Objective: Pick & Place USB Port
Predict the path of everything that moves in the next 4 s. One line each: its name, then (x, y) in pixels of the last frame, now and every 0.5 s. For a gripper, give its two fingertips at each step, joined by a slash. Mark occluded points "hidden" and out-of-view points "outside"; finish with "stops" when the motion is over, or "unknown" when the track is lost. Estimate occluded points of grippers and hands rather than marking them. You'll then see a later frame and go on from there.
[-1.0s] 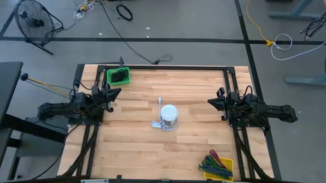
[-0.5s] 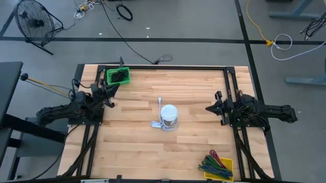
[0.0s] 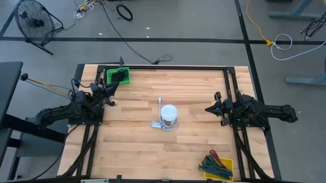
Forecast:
robot's left gripper: (119, 82)/(119, 83) (128, 104)/(128, 104) (127, 112)/(127, 112) stops

